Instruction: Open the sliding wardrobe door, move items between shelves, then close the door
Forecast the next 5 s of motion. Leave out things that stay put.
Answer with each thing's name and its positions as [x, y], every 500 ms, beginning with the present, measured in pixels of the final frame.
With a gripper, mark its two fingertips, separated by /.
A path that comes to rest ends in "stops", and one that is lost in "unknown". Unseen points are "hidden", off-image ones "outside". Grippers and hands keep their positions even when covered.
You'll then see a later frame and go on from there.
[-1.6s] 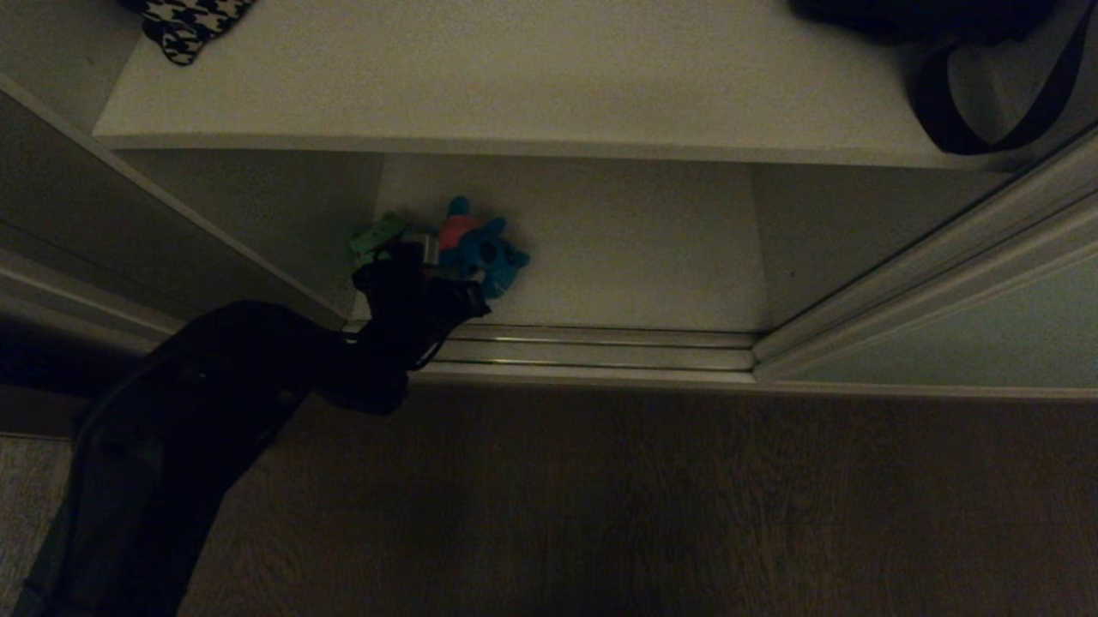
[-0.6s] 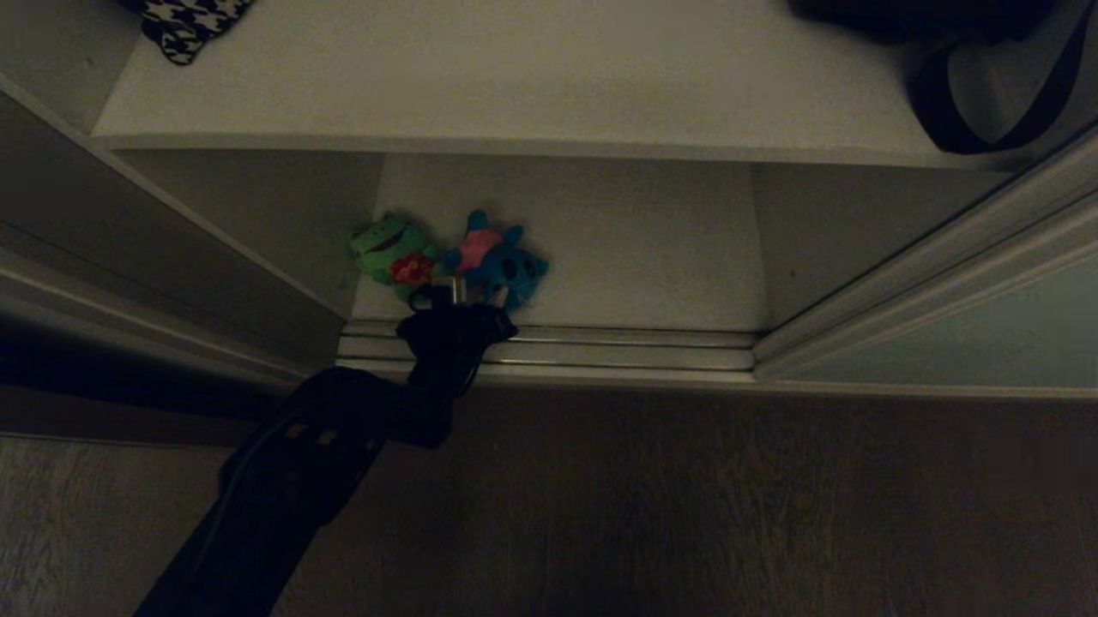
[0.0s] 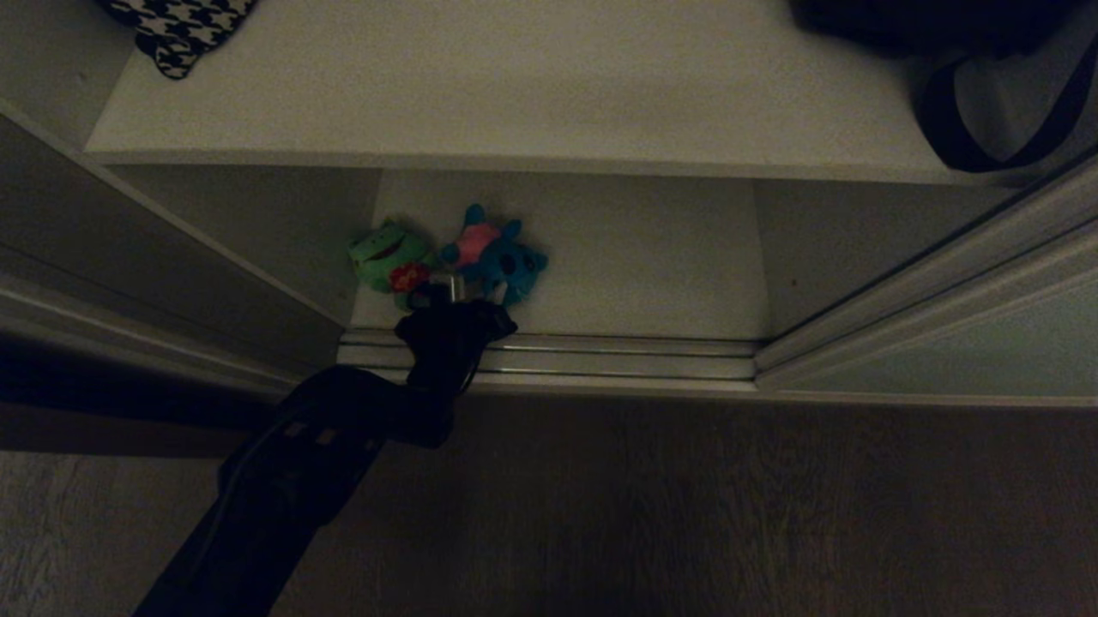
robot's left gripper: [489, 281]/[492, 281] [494, 278]/[497, 278] [482, 279]/[511, 279] [468, 276]/[513, 276] [448, 269]/[503, 271] [408, 299]/[474, 305] [341, 347]/[380, 352] [118, 423]/[120, 423] outside outside outside

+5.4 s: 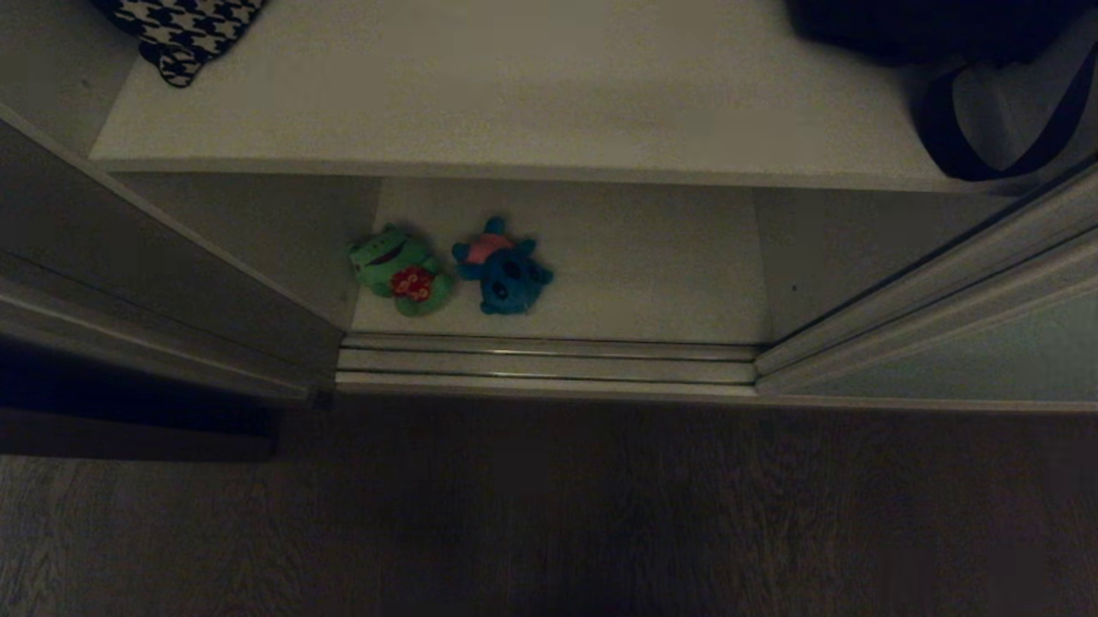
blue plush toy with pink belly: [501, 267] [507, 294] [510, 316] [514, 337] [516, 356] stops
pale green sliding wardrobe door: [988, 346] [984, 348] [981, 341] [980, 333] stops

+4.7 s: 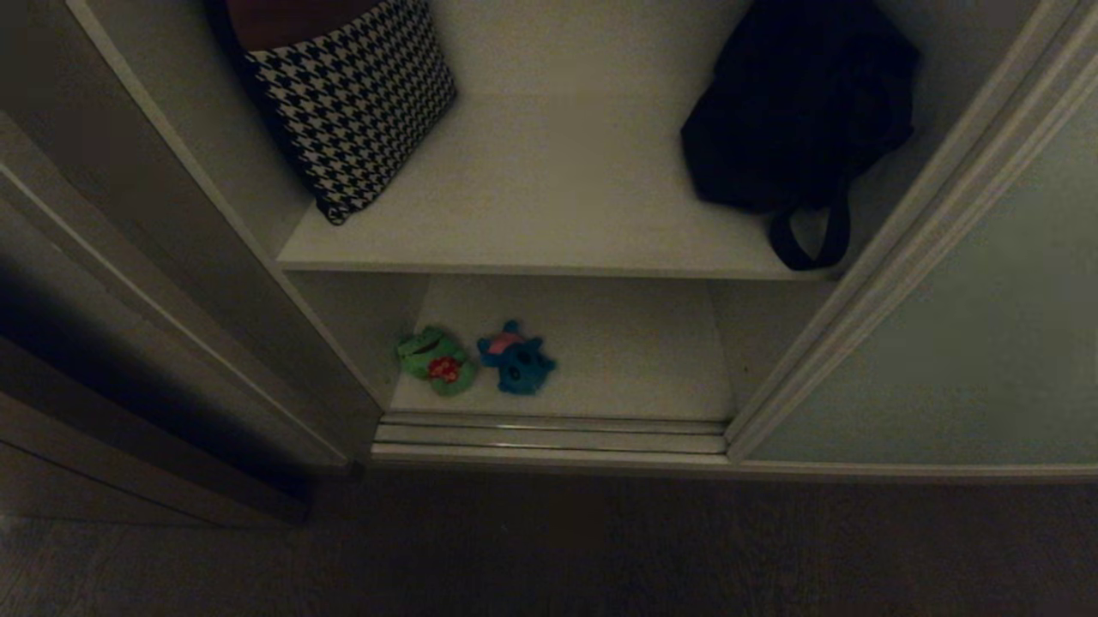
pale green sliding wardrobe door: [978, 326] [978, 326] [978, 326] [978, 326] [978, 326] [970, 312] [962, 297] [925, 269] [884, 240] [859, 233] [837, 230]
robot's right gripper: outside outside outside [1066, 193]/[1067, 194] [1031, 188]/[1032, 189] [992, 188]/[993, 189] [925, 185]/[926, 186] [814, 180]/[816, 181] [836, 170]/[837, 171] [982, 167]/[982, 168] [1083, 169]/[1083, 170]

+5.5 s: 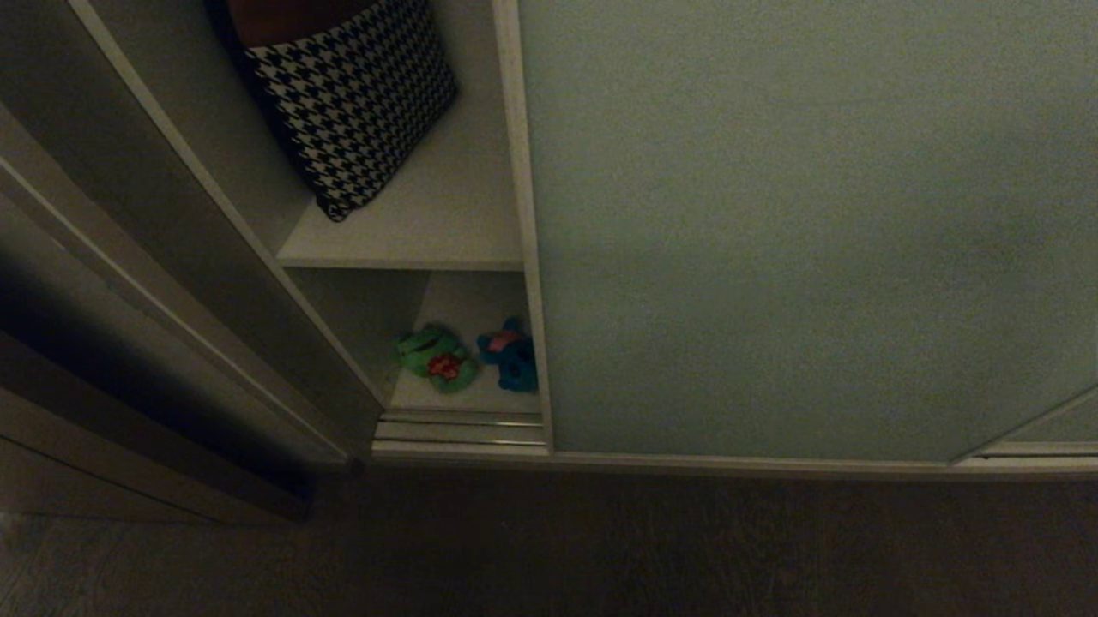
pale green sliding wardrobe door: [813, 226] [813, 226] [813, 226] [813, 226] [813, 226] [813, 226] [813, 226] [813, 226] [807, 226] [775, 224] [724, 218]

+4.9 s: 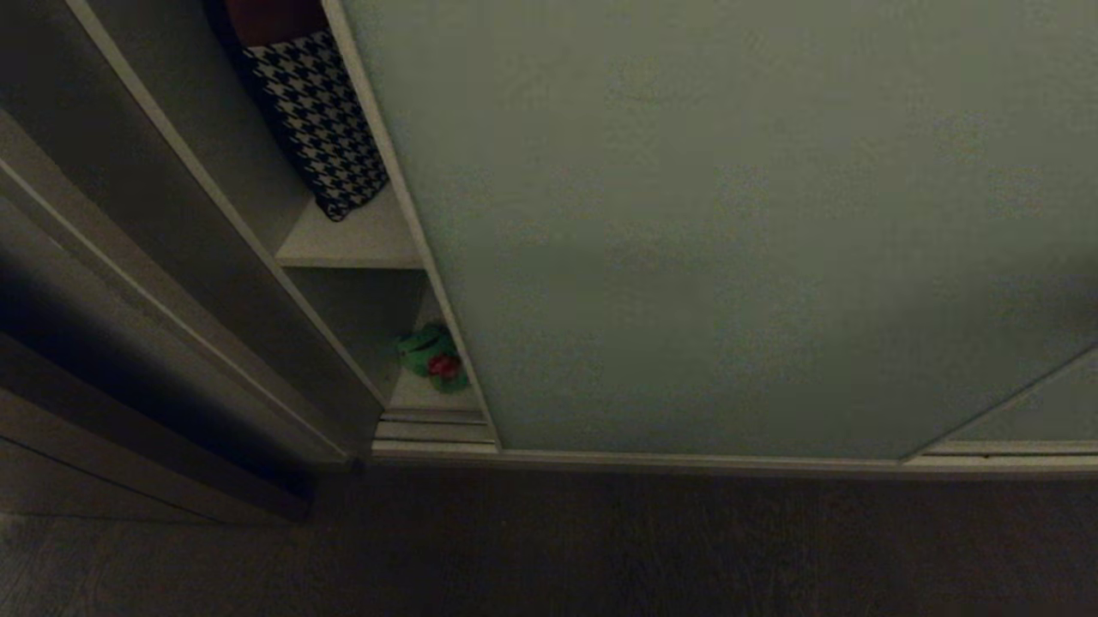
pale green sliding wardrobe door: [734, 219] [697, 215] [660, 210] [630, 206] [618, 204] [614, 204] [614, 204] [606, 203] [595, 201] [573, 198] [560, 196]
robot's right gripper: outside outside outside outside outside outside outside [1061, 243]/[1062, 244] [1042, 244]/[1044, 245] [1042, 255]/[1043, 256] [1047, 304]/[1049, 305]

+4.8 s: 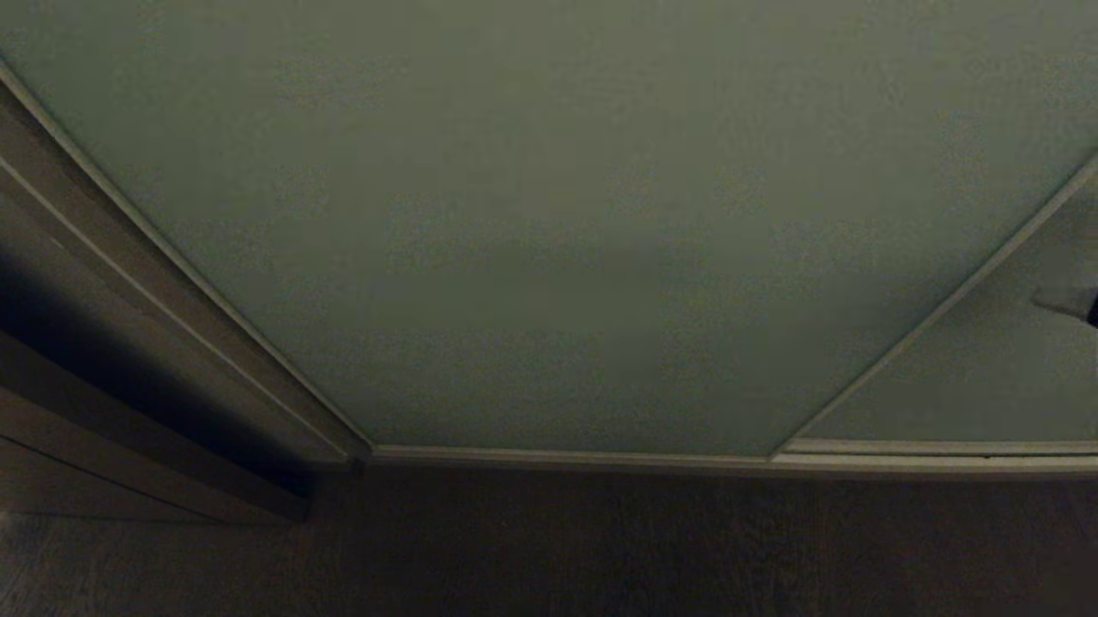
robot's right gripper: [1048, 288]/[1049, 288] [1037, 377]/[1038, 377] [1093, 575]/[1094, 574] outside stops

